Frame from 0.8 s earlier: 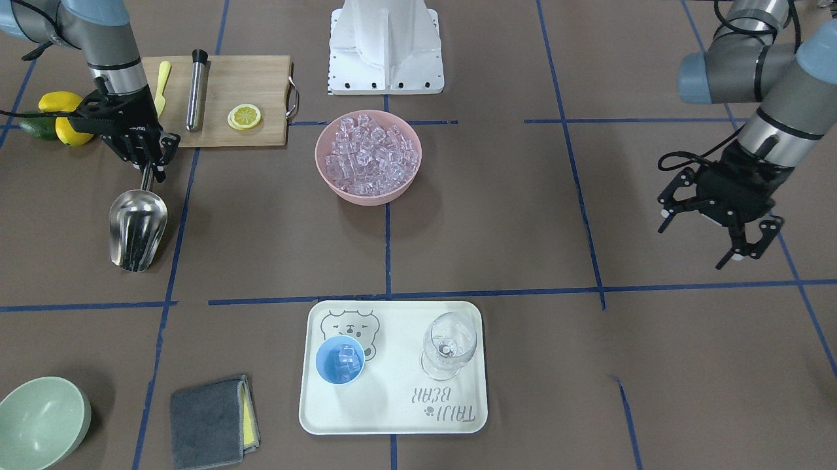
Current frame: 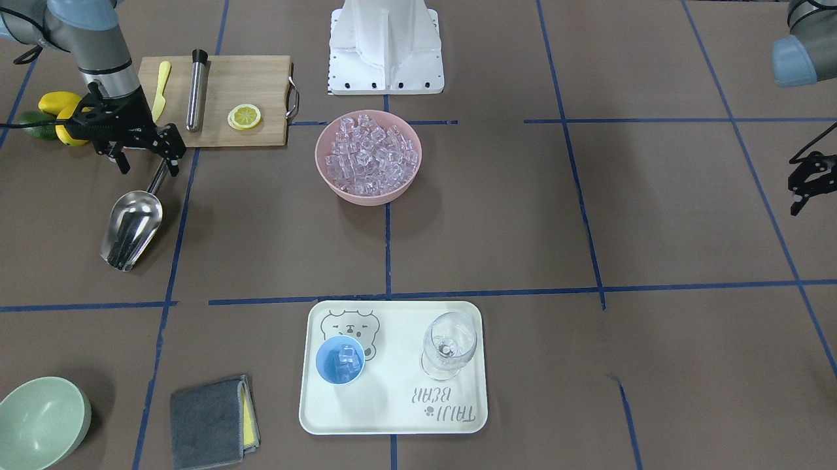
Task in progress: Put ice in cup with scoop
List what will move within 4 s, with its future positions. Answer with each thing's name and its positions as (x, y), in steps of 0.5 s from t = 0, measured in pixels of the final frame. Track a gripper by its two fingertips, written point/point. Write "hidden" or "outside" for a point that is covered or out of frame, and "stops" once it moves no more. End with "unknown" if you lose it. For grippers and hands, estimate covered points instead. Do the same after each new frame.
robot's left gripper: outside/(795, 213) outside/(836, 194) outside outside outside/(833, 158) outside stops
robot's right gripper: (175, 175)/(130, 172) (97, 177)/(46, 178) outside outside outside outside outside outside outside

